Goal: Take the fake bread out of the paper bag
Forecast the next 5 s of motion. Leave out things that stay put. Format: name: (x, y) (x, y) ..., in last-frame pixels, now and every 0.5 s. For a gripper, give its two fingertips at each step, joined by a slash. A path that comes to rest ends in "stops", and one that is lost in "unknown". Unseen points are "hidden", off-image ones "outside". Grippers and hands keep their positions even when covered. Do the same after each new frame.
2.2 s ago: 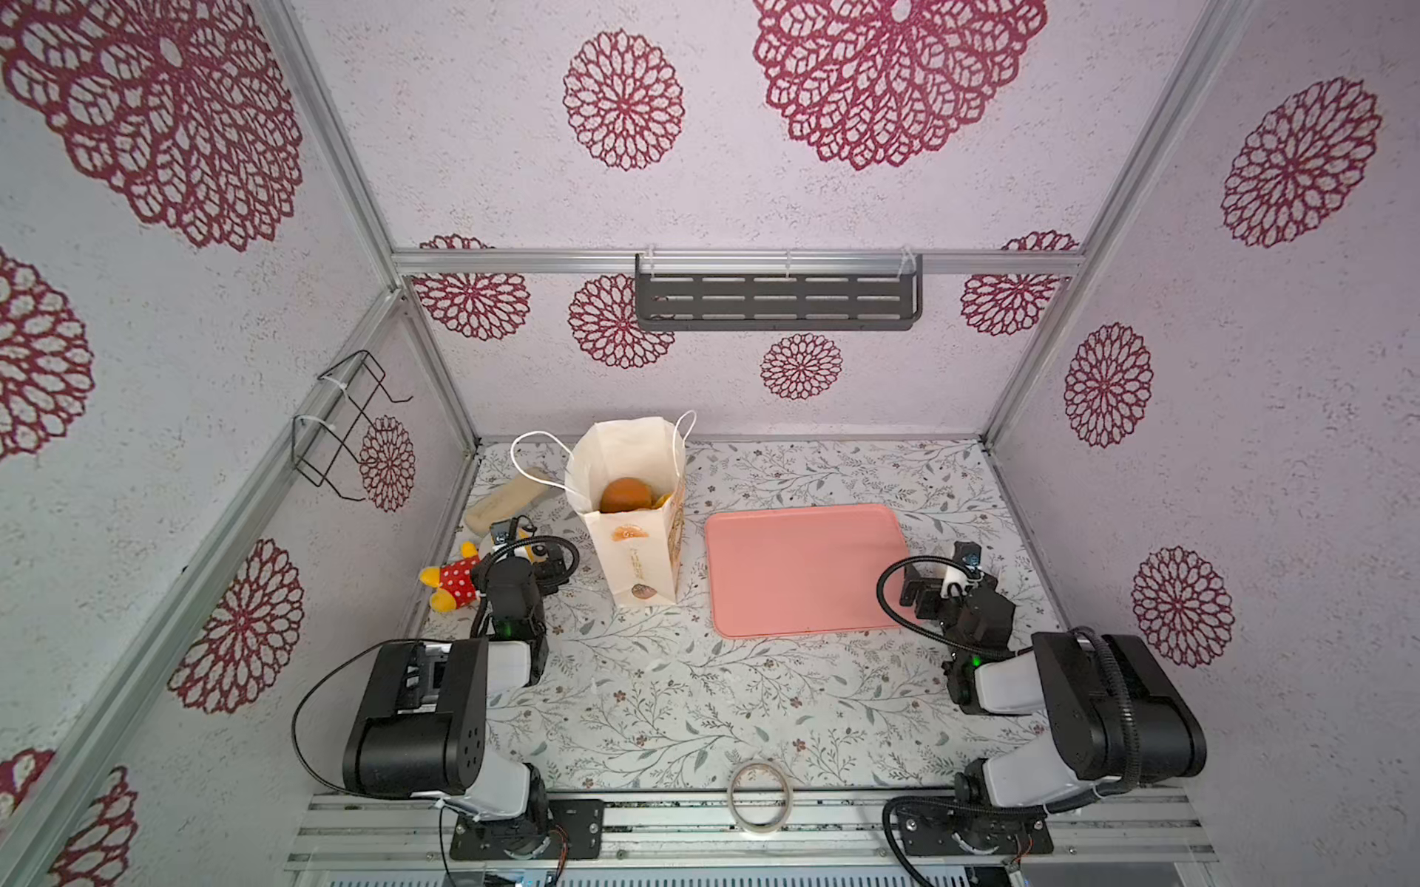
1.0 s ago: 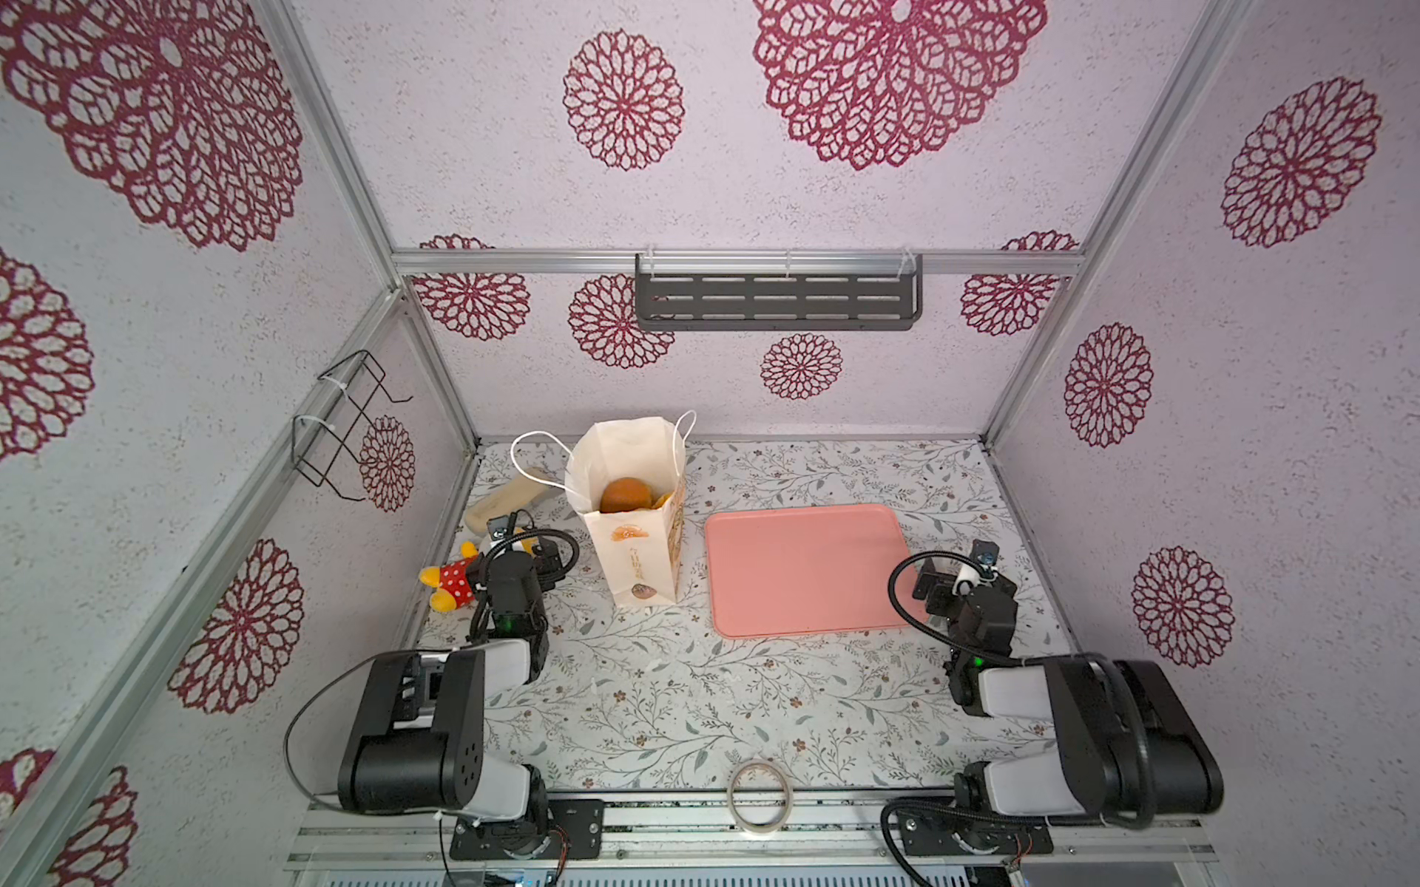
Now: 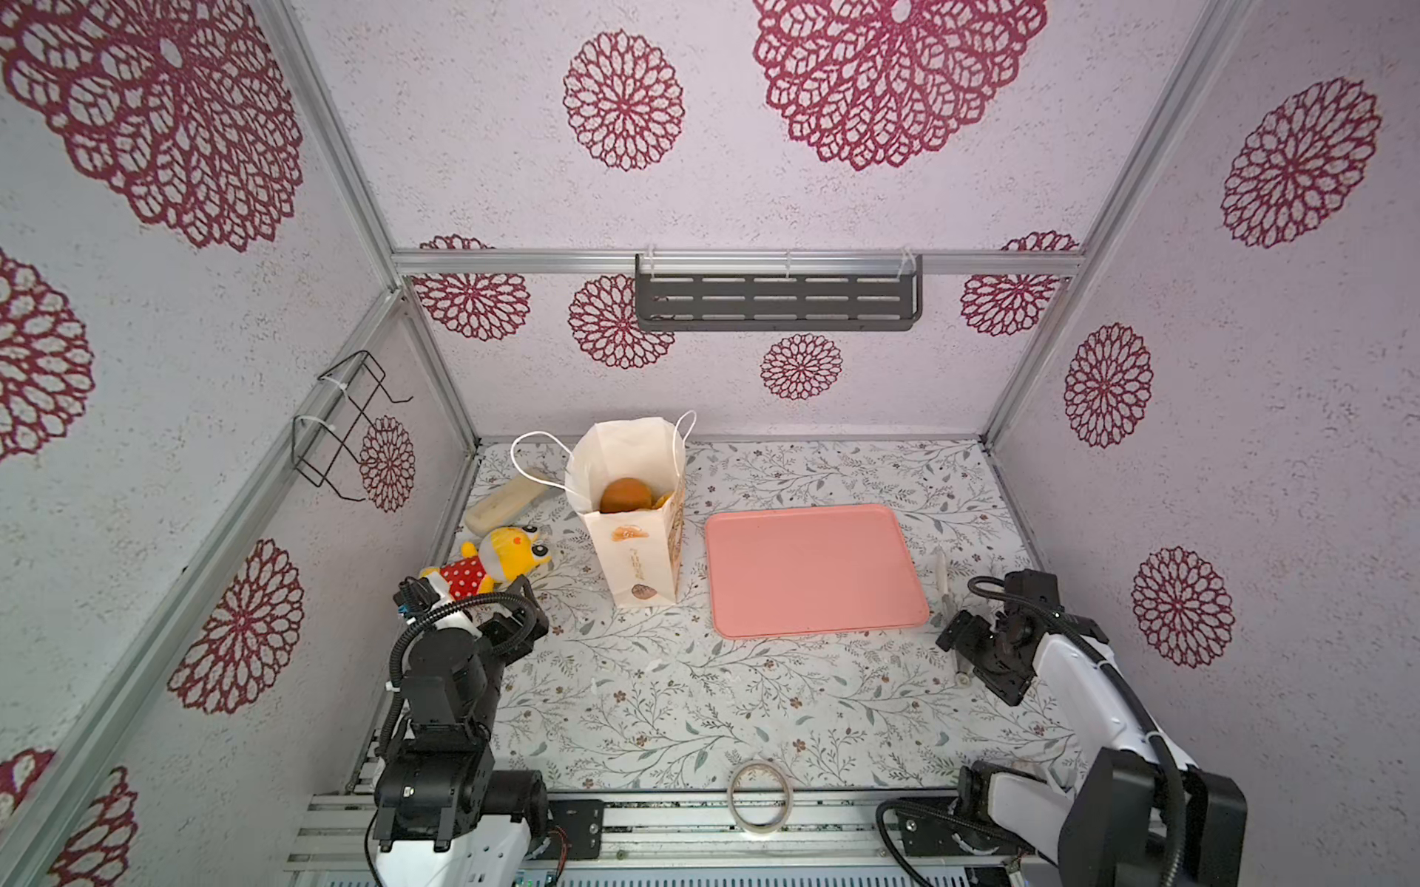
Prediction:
white-tipped metal tongs: (956, 614) (956, 614) (957, 613) (958, 612) (962, 580) (967, 531) stops
robot's right gripper: (942, 640)/(984, 677) (949, 624)/(990, 649) (965, 616)/(993, 628) (972, 618)/(983, 622) (981, 585)/(983, 586) (982, 535)/(985, 536) (965, 518)/(1006, 528) (944, 553)/(997, 552) (940, 549)/(987, 548) (949, 549)/(987, 549) (953, 545)/(981, 546)

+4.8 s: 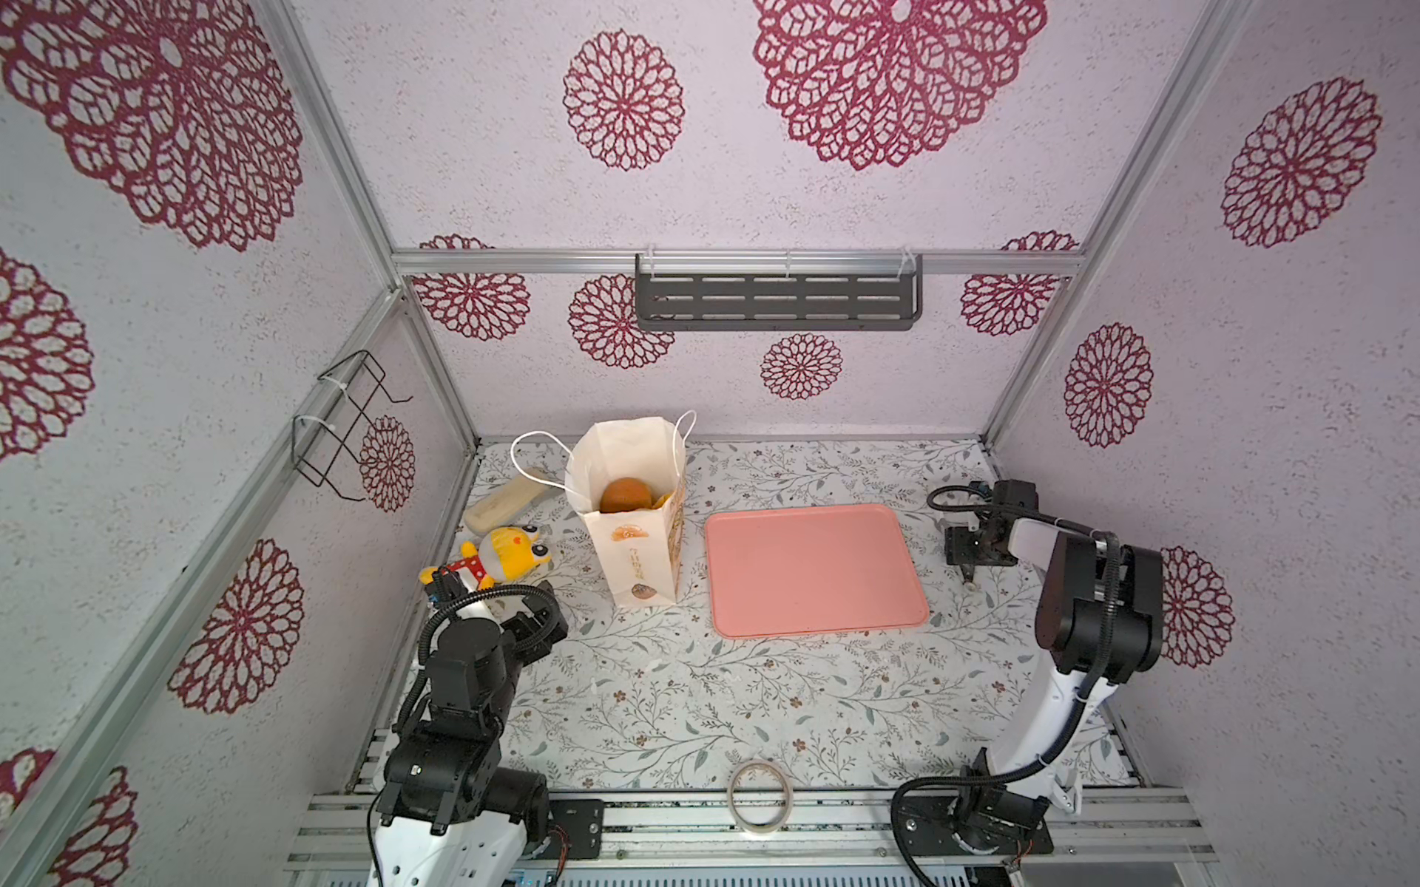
round brown bread bun: (628, 501) (628, 501) (628, 501) (628, 501) (628, 501) (628, 501) (628, 501) (628, 501) (628, 501) (626, 500) (603, 478)
white-tipped metal tongs: (963, 528) (967, 528) (983, 506) (974, 523) (958, 531) (941, 534) (935, 548) stops
robot's left gripper: (494, 615)/(550, 585) (495, 616)/(551, 586) (492, 616)/(548, 587) (491, 616)/(547, 587) (492, 616)/(548, 587) (494, 583)/(556, 560) (515, 492)/(578, 467) (547, 505)/(595, 482) (560, 496)/(593, 477) (585, 485)/(587, 484) (578, 446)/(581, 445)
robot's right gripper: (952, 546)/(986, 547) (960, 545)/(977, 545) (976, 516)/(991, 520) (962, 530)/(981, 540) (951, 536)/(973, 550) (936, 542)/(956, 556) (931, 556)/(948, 568) stops

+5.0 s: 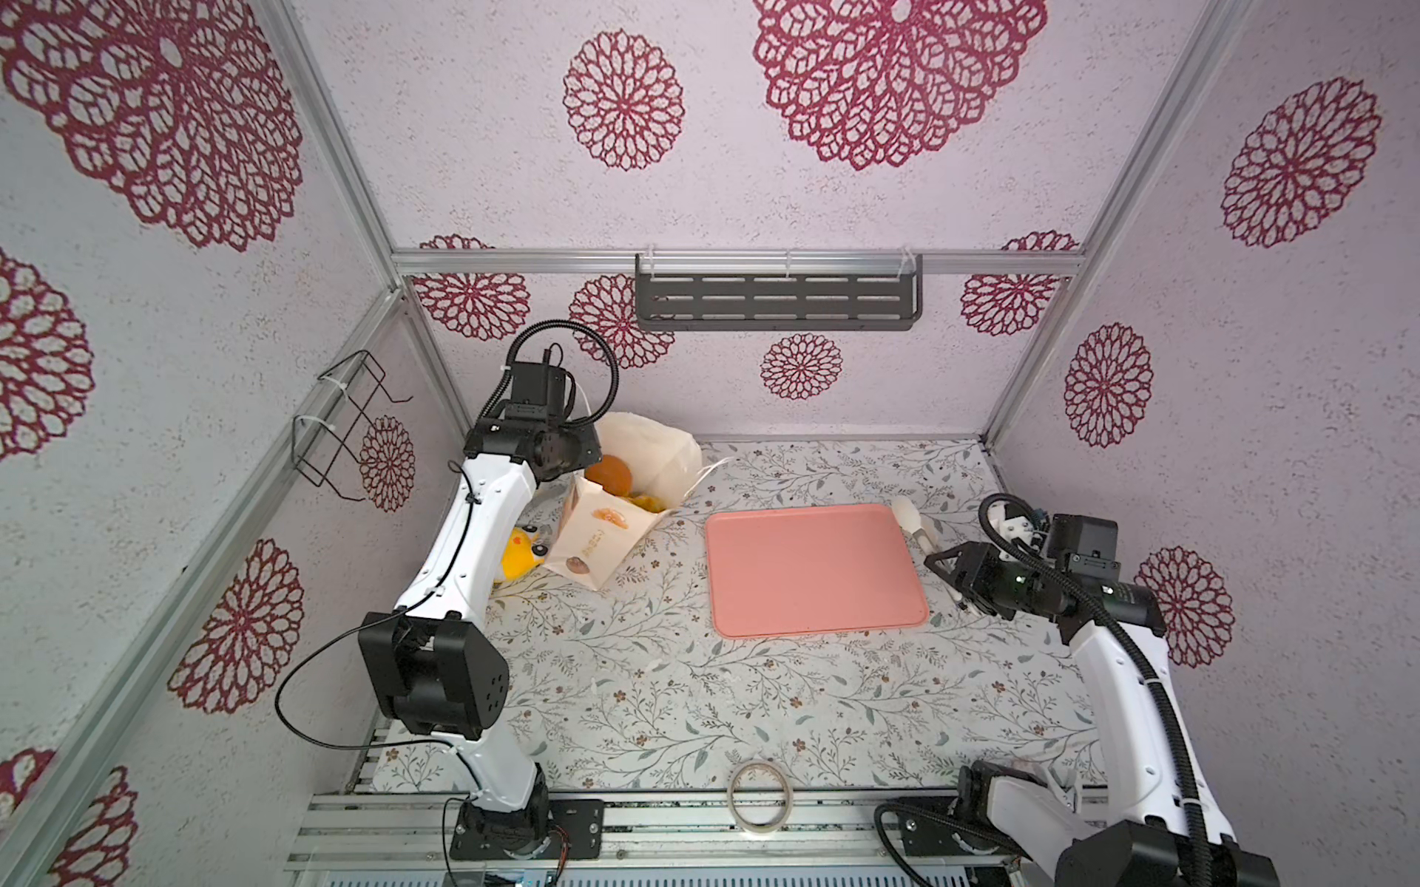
white paper bag: (619, 497) (609, 506) (624, 529) (637, 548) (637, 549) (637, 551) stops
round brown bread bun: (606, 479) (604, 485) (633, 504) (659, 521) stops
white-tipped metal tongs: (930, 550) (871, 553) (798, 568) (732, 580) (717, 573) (694, 571) (697, 595) stops
yellow fake pastries: (637, 508) (624, 521) (642, 546) (657, 568) stops
robot's left gripper: (579, 448)/(582, 448) (599, 474)/(601, 474) (627, 488)/(629, 488) (643, 503)/(645, 504) (646, 506)/(648, 507) stops
robot's right gripper: (926, 561)/(942, 573) (868, 546)/(883, 552) (784, 570)/(799, 571) (736, 597)/(752, 599) (717, 581)/(733, 586) (703, 564)/(727, 574) (692, 558)/(721, 570) (696, 622)/(732, 619) (698, 632)/(731, 626) (697, 631)/(724, 627) (706, 634)/(720, 632)

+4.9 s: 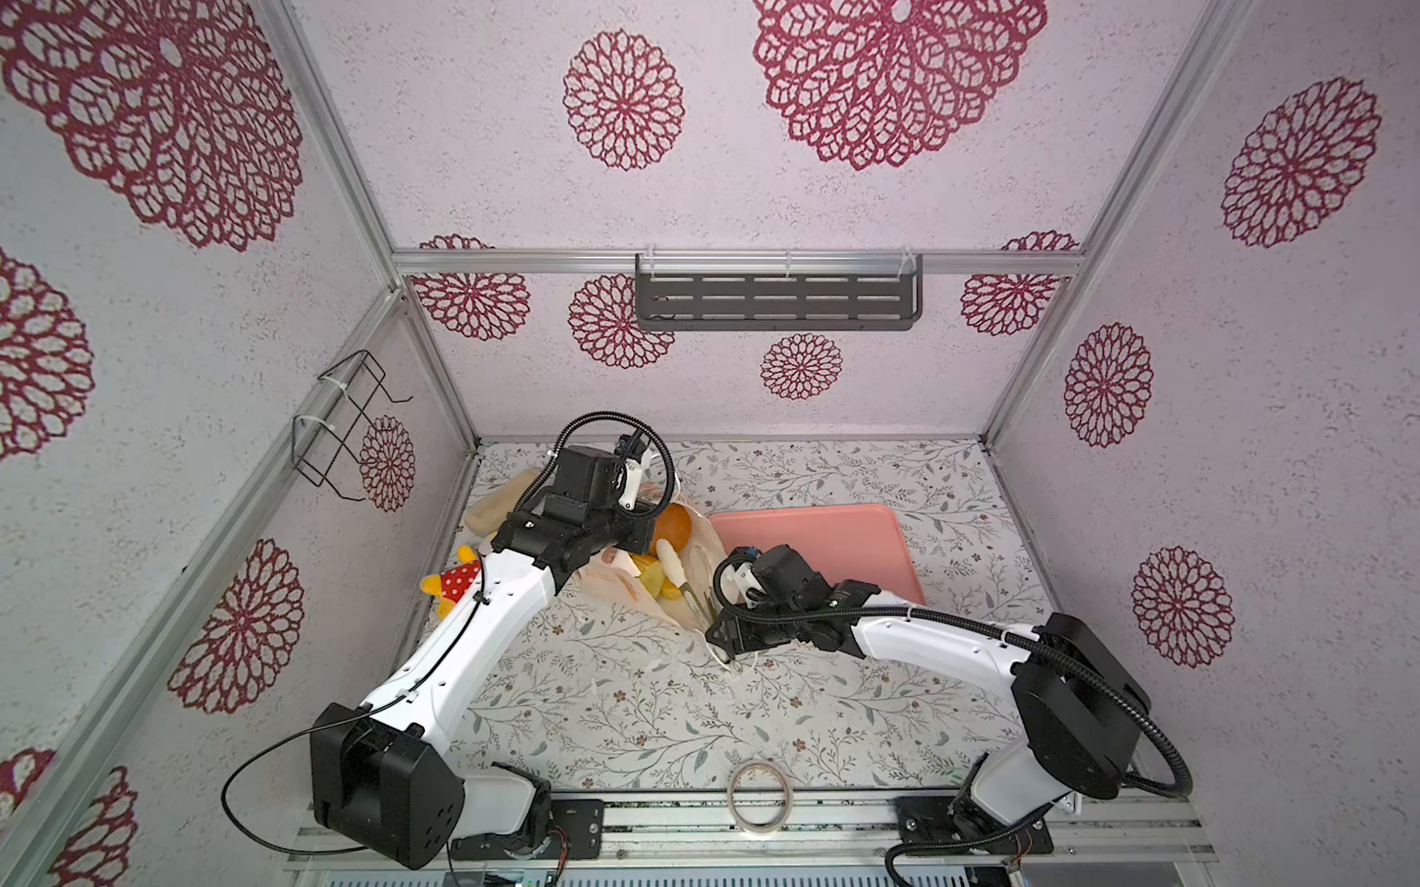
round brown bread bun: (666, 528) (668, 528) (666, 528) (666, 526) (682, 527) (710, 525) (759, 517) (820, 526) (817, 553) stops
white-tipped metal tongs: (697, 599) (699, 598) (705, 593) (704, 585) (725, 592) (755, 597) (799, 595) (842, 588) (841, 599) (836, 606) (836, 609)
robot's right gripper: (705, 634)/(721, 632) (709, 633)/(721, 631) (719, 625)/(729, 622) (715, 611)/(724, 611) (737, 621)/(745, 621) (765, 634)/(774, 635) (816, 641)/(824, 643) (848, 614)/(860, 618) (843, 621)/(856, 622) (841, 632)/(860, 634) (841, 641)/(860, 643)

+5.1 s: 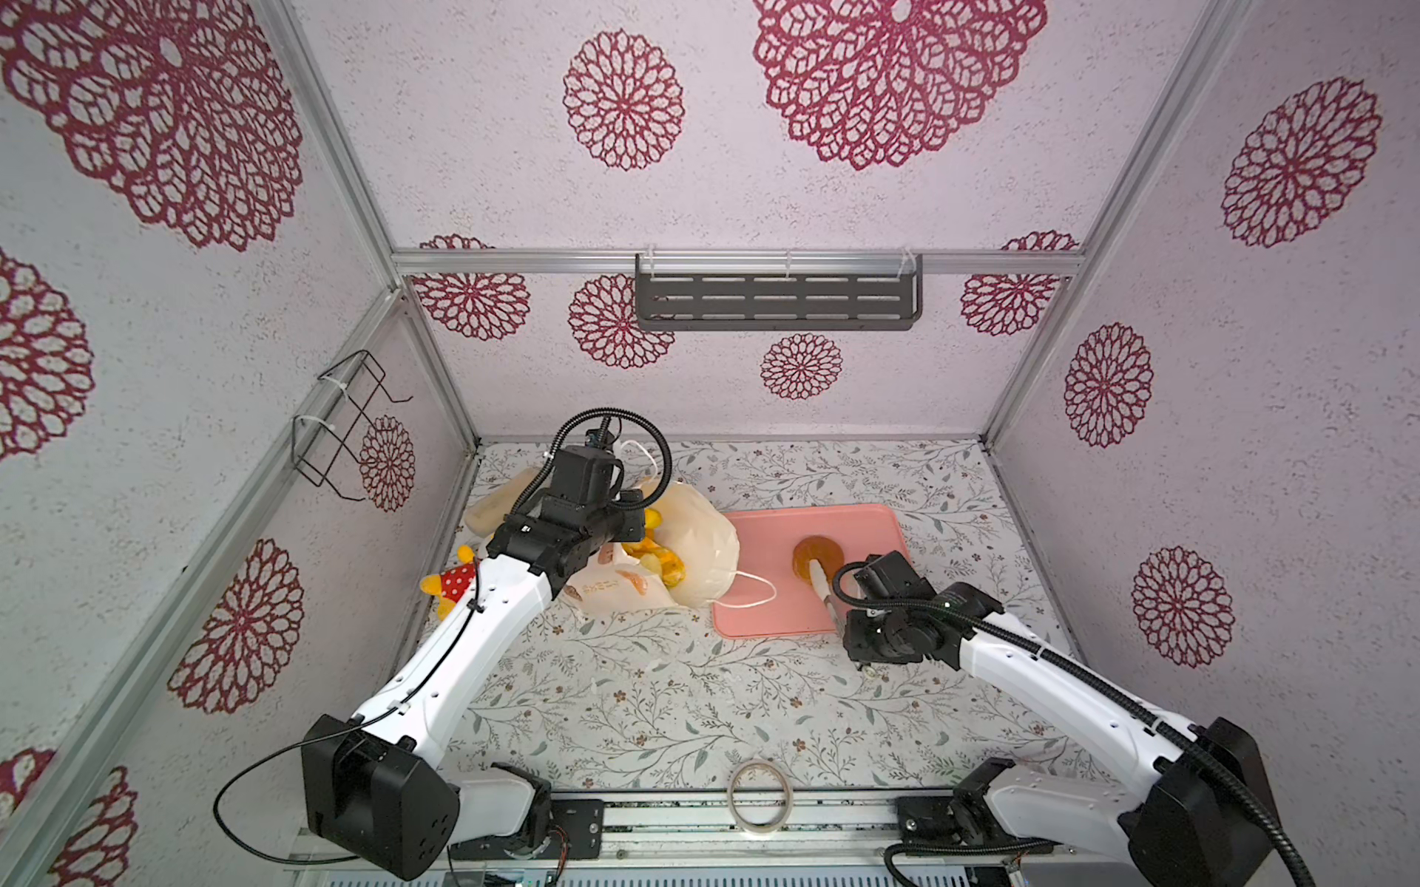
white paper bag: (639, 546) (639, 548) (641, 552) (639, 556) (640, 562) (641, 564) (639, 568) (635, 579) (641, 570) stops
white-tipped metal tongs: (837, 610) (836, 613) (844, 606) (831, 578) (812, 557) (781, 589) (739, 621) (737, 623) (783, 579) (905, 512) (963, 570)
robot's left gripper: (628, 504)/(630, 504) (627, 504)/(630, 504) (627, 507)/(629, 507) (628, 511)/(631, 511) (635, 518)/(637, 518) (638, 521)/(640, 521) stops
robot's right gripper: (841, 640)/(861, 642) (847, 638)/(865, 640) (850, 621)/(863, 622) (840, 599)/(852, 601) (832, 571)/(841, 571) (803, 604)/(812, 605) (775, 606)/(786, 608) (760, 598)/(769, 601) (811, 564)/(819, 566) (918, 520)/(932, 520) (1005, 527)/(1018, 531)

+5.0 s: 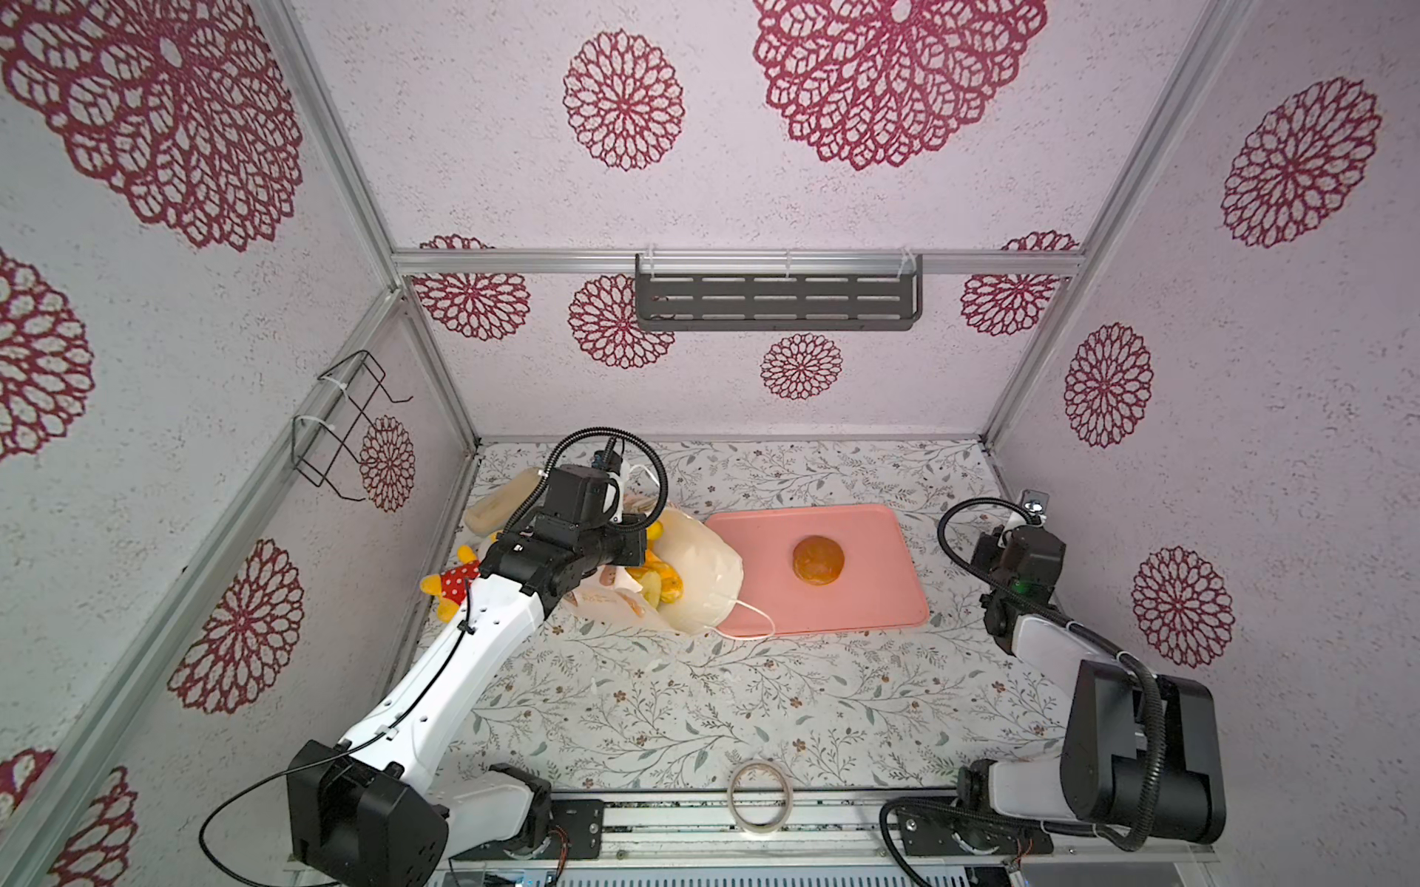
white-tipped metal tongs: (963, 570) (958, 574) (956, 574) (957, 574) (959, 573) (961, 567) (965, 562) (950, 564) (924, 553) (875, 549) (787, 601)
robot's right gripper: (1005, 527)/(1018, 531) (976, 551)/(1006, 564) (956, 565)/(1006, 590) (948, 582)/(995, 598) (950, 574)/(986, 584) (959, 573)/(970, 576) (960, 564)/(969, 568) (940, 572)/(953, 580) (931, 556)/(949, 569) (866, 547)/(880, 554) (786, 609)/(799, 611)

